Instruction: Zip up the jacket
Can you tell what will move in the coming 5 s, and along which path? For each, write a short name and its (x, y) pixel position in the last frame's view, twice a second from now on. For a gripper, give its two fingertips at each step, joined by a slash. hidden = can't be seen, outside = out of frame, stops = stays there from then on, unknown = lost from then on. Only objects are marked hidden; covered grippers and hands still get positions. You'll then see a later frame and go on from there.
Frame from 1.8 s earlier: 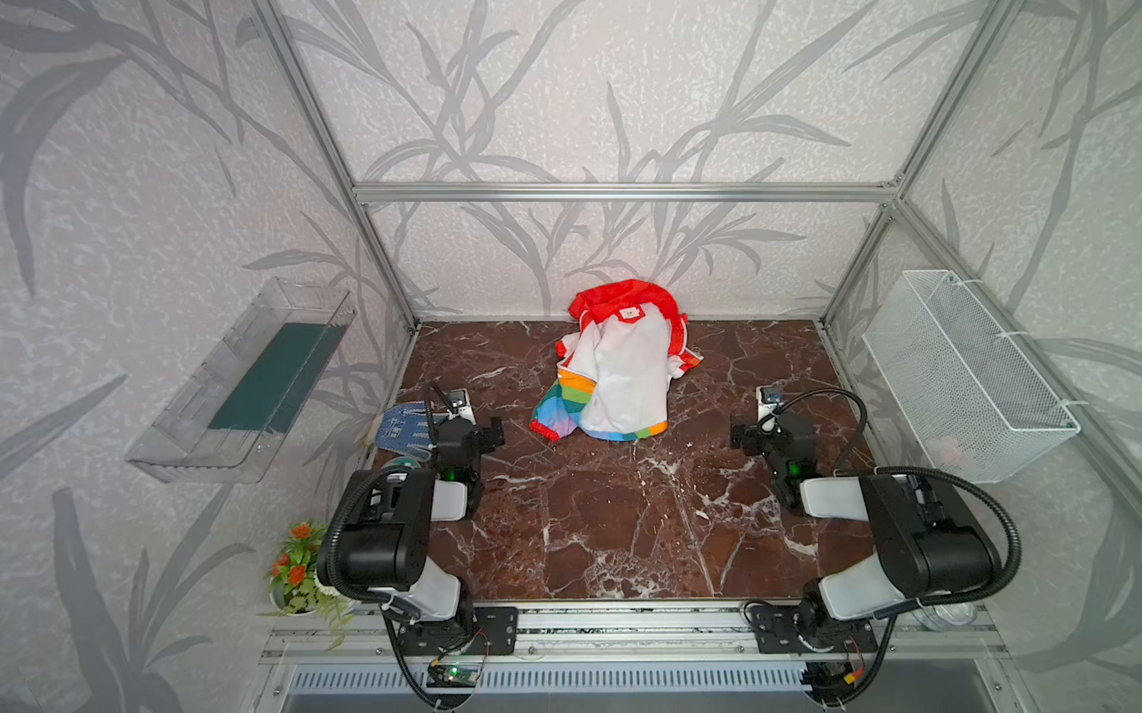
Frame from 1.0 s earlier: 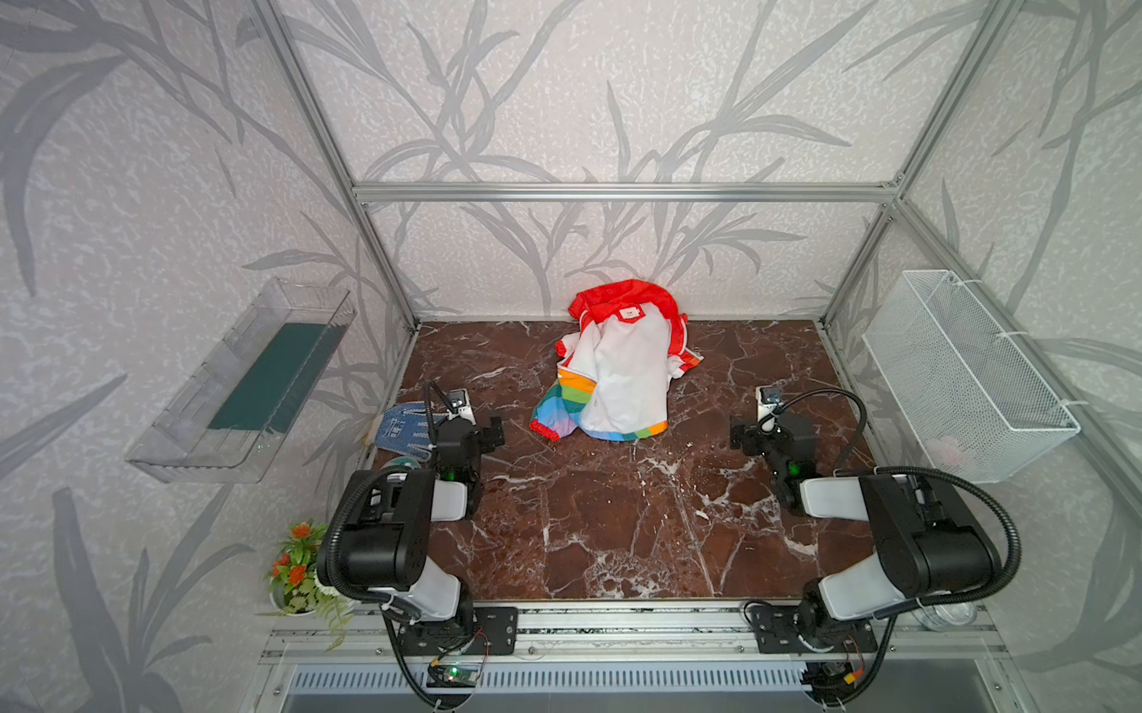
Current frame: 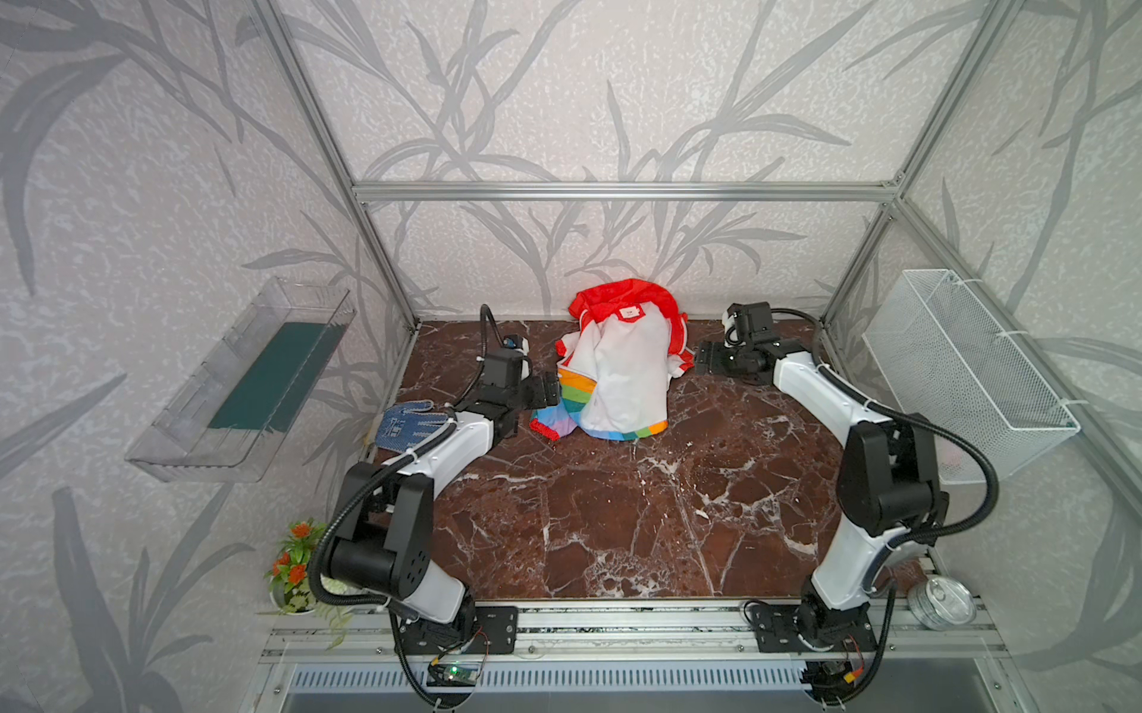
robot's left gripper: (519, 384)/(556, 380) (572, 387)/(597, 391) (579, 389)/(596, 392) (587, 387)/(595, 388) (584, 384)/(596, 387) (584, 388)/(590, 390) (579, 394)/(579, 394) (567, 384)/(568, 384) stops
robot's right gripper: (694, 360)/(731, 365) (683, 362)/(713, 369) (684, 365)/(713, 373) (683, 368)/(712, 376) (682, 368)/(711, 376) (681, 360)/(710, 368) (676, 358)/(703, 367) (674, 349)/(698, 358) (681, 357)/(705, 359) (683, 363)/(706, 363) (684, 360)/(696, 360)

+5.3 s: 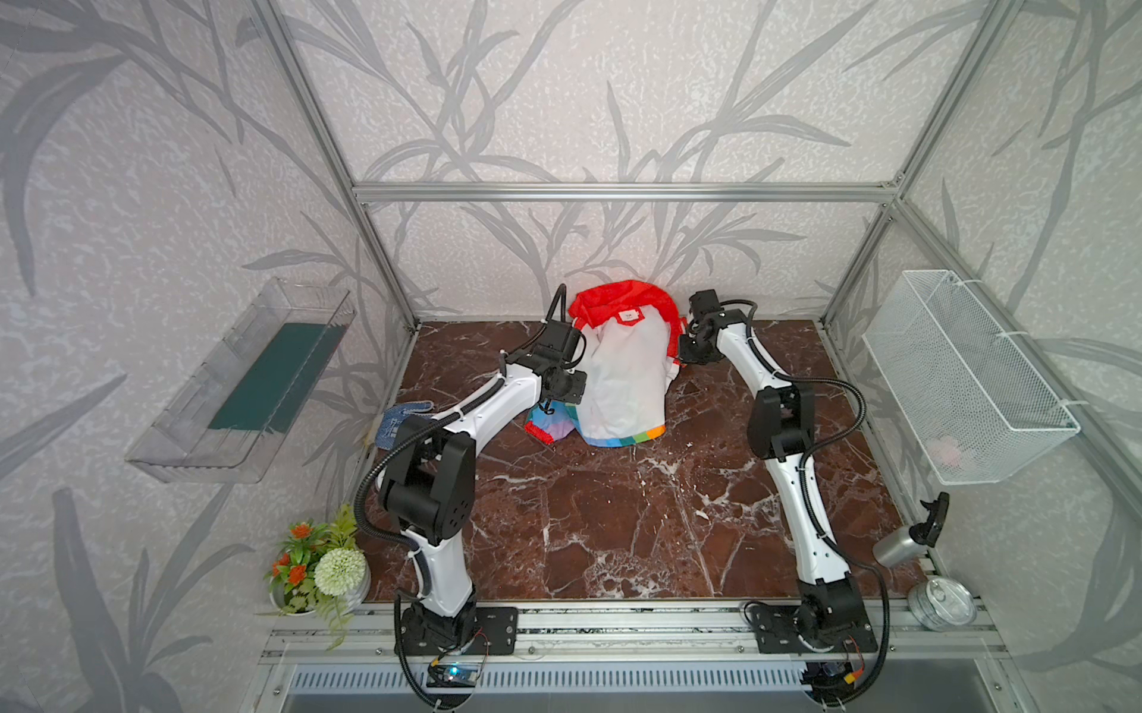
white and rainbow jacket with red hood: (617, 365) (619, 370) (630, 382) (631, 403) (623, 428) stops
robot's left gripper: (569, 387)/(570, 388) (559, 383)/(560, 383) (528, 344)/(528, 344) (543, 361)/(543, 361) (517, 451)/(541, 456) (593, 463)/(613, 471) (617, 467)/(635, 475) (620, 466)/(637, 473) (625, 478)/(633, 482) (635, 478)/(636, 478) (645, 462)/(645, 462)
robot's right gripper: (683, 359)/(686, 359) (702, 376)/(705, 376) (745, 374)/(749, 374) (673, 377)/(677, 375) (627, 468)/(653, 453) (674, 448)/(701, 446) (683, 454)/(710, 454) (688, 454)/(715, 455) (688, 454)/(714, 455) (688, 454)/(714, 455) (667, 487)/(693, 501)

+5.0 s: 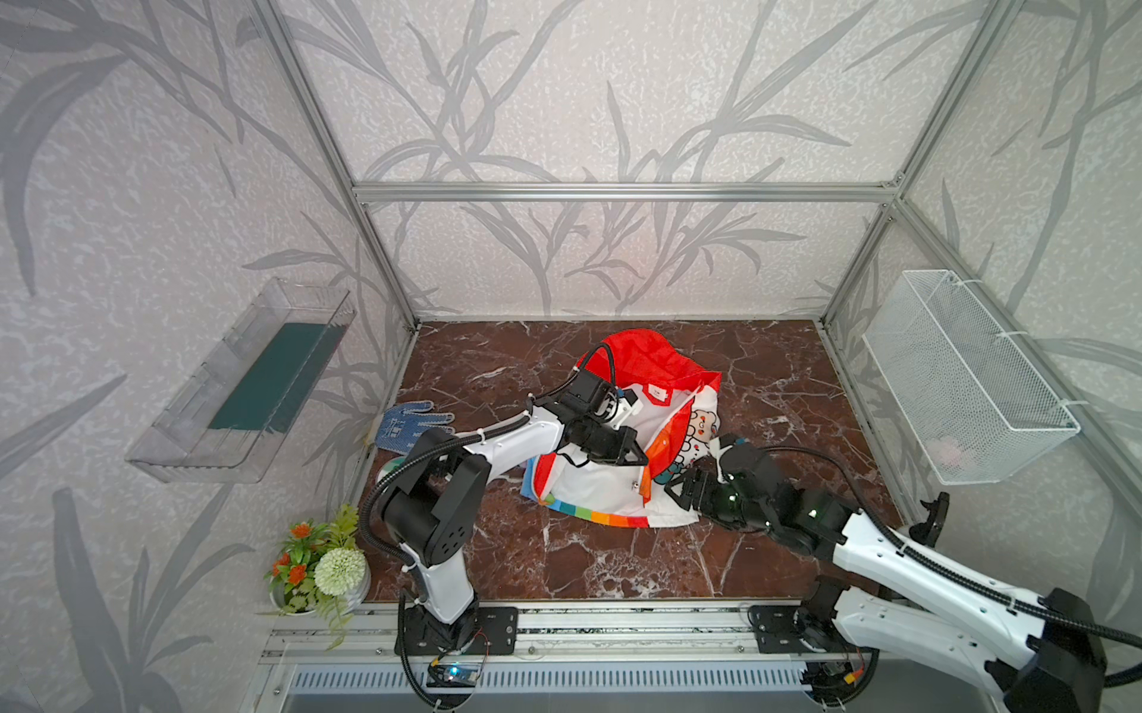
white and rainbow jacket with red hood: (626, 430) (623, 430) (619, 430) (617, 431) (616, 431) (616, 431) (616, 431) (616, 431) (617, 429) (615, 416) (611, 399)
robot's left gripper: (645, 462)/(645, 462) (646, 450)/(646, 449) (644, 446)/(644, 446) (643, 446)/(643, 445) (641, 444)/(641, 444) (636, 445)/(637, 445) (633, 446)/(637, 444) (569, 426)/(586, 416) (513, 471)/(534, 470) (535, 457)/(535, 457) (509, 315)/(509, 315)
robot's right gripper: (667, 487)/(693, 501) (627, 486)/(649, 510) (624, 469)/(644, 490) (631, 461)/(645, 472) (634, 463)/(639, 467) (632, 463)/(639, 468) (639, 466)/(640, 467) (654, 447)/(655, 447) (671, 436)/(672, 437) (682, 429)/(682, 430) (673, 347)/(673, 348)

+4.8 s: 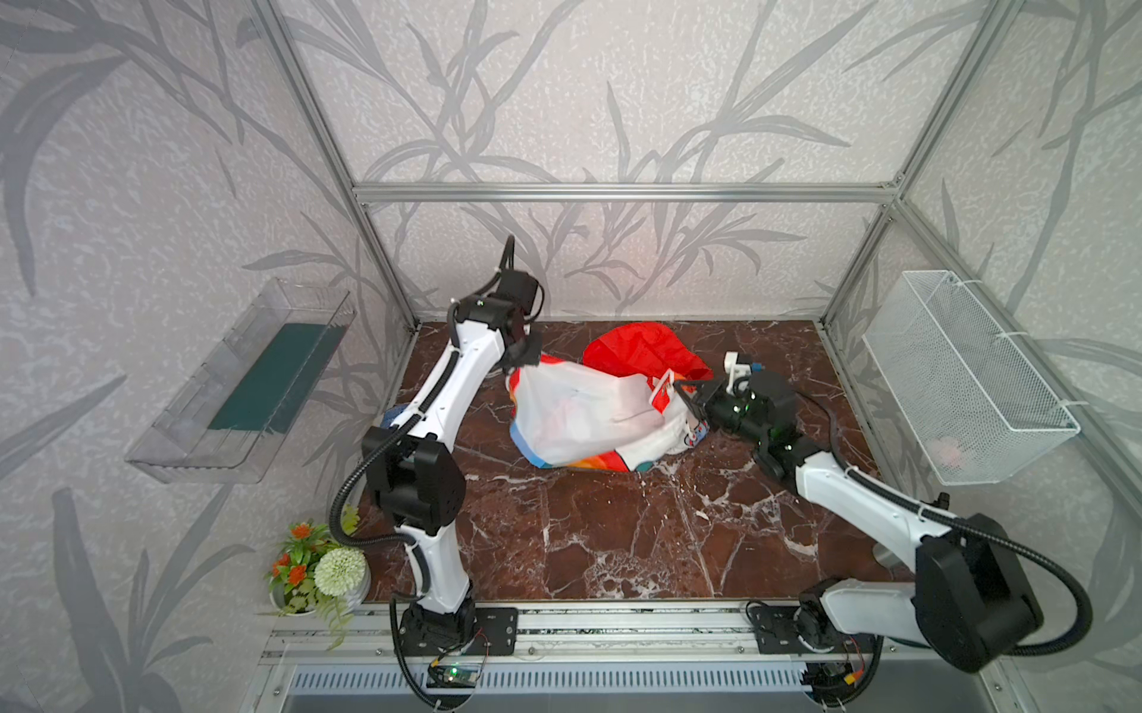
robot's left gripper: (518, 359)/(519, 359) (573, 406)/(580, 410) (572, 454)/(600, 452) (567, 482)/(583, 464) stops
robot's right gripper: (674, 384)/(675, 385) (680, 409)/(680, 409) (691, 431)/(692, 432) (694, 443)/(694, 443) stops

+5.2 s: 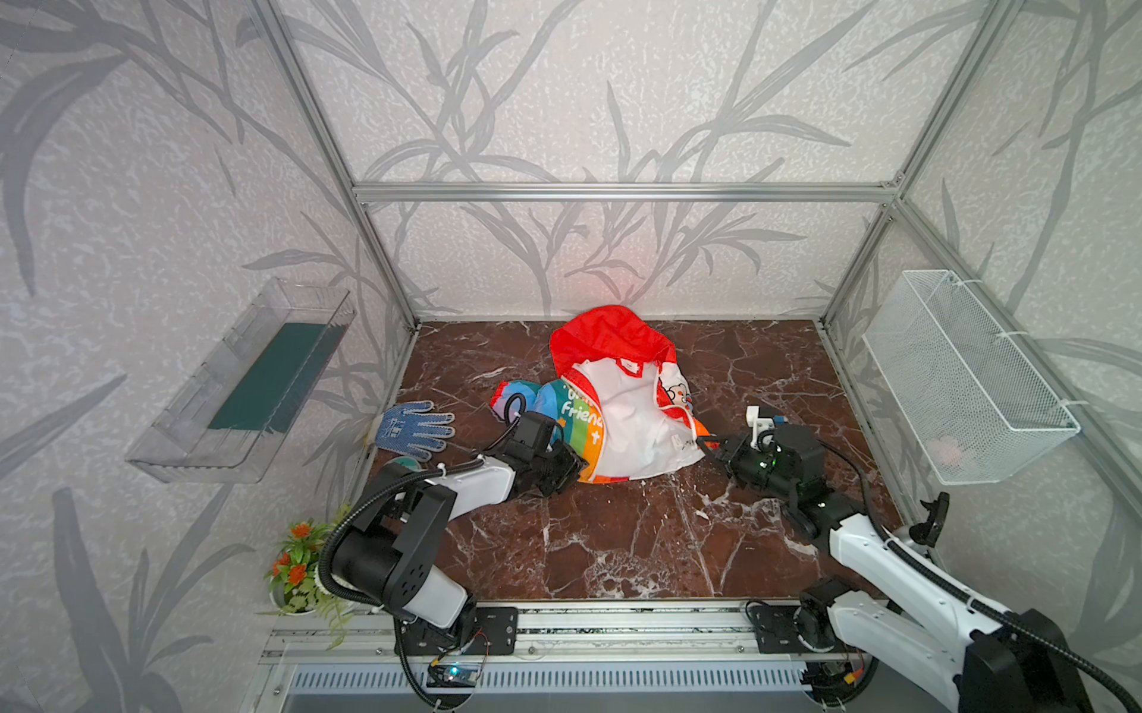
white and rainbow jacket with red hood: (607, 397) (608, 397) (608, 397) (608, 399) (607, 400) (607, 401) (607, 399) (607, 399) (612, 398) (625, 395) (633, 395)
robot's left gripper: (579, 476)/(587, 464) (589, 470)/(589, 469) (562, 441)/(562, 441) (552, 480)/(553, 479) (552, 491)/(563, 473) (558, 494)/(568, 475) (567, 473)/(574, 459) (571, 478)/(577, 466) (576, 468)/(577, 467) (597, 361)/(597, 361) (628, 329)/(628, 329)
robot's right gripper: (697, 440)/(698, 441) (698, 442)/(698, 442) (700, 443)/(700, 444) (698, 447)/(698, 448) (698, 447)/(698, 448) (697, 448)/(698, 448) (697, 447)/(698, 448) (698, 447)/(699, 448) (698, 447)/(698, 448) (692, 407)/(692, 407) (679, 362)/(679, 362)

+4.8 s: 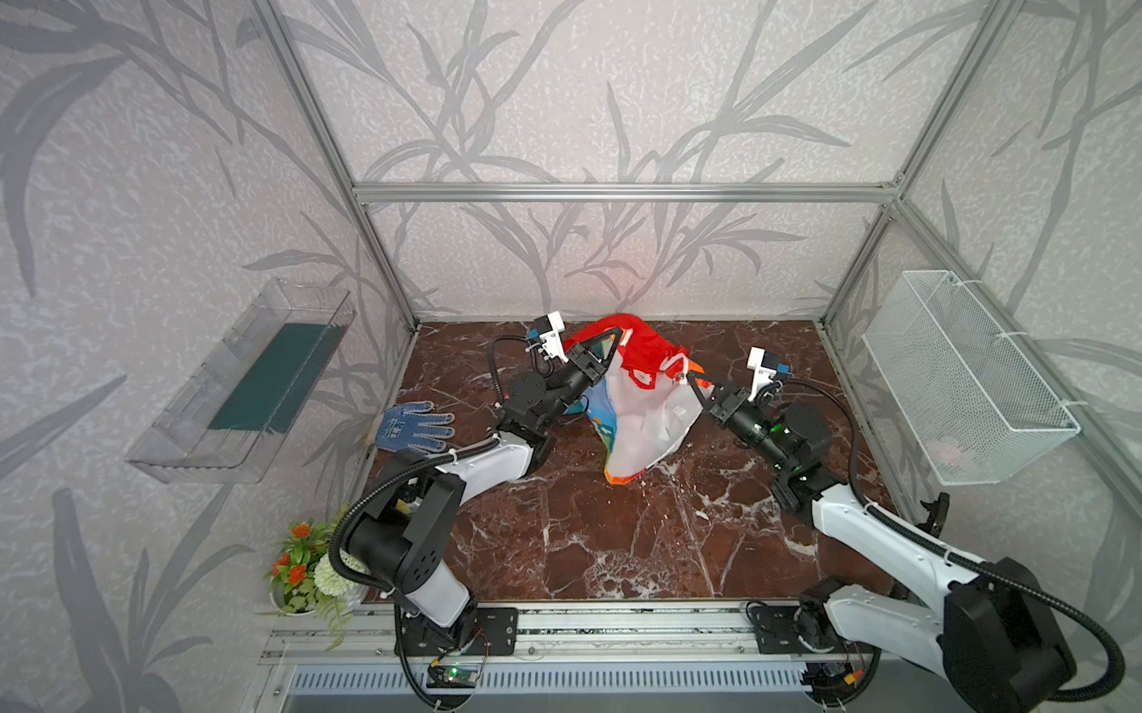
white and rainbow jacket with red hood: (633, 394) (631, 397) (631, 397) (640, 395) (647, 394) (650, 391) (654, 386) (657, 387) stops
robot's left gripper: (619, 331)/(619, 331) (633, 327)/(633, 327) (624, 313)/(624, 313) (626, 295)/(626, 295) (644, 296)/(644, 296) (644, 286)/(644, 286) (647, 278)/(647, 278) (657, 278)/(657, 279) (671, 288)/(671, 288) (668, 285)/(668, 285) (664, 281)/(664, 281)
robot's right gripper: (687, 375)/(687, 375) (656, 345)/(656, 345) (656, 340)/(656, 339) (668, 326)/(668, 325) (667, 324)/(666, 324) (676, 318)/(676, 317) (684, 309)/(684, 309) stops

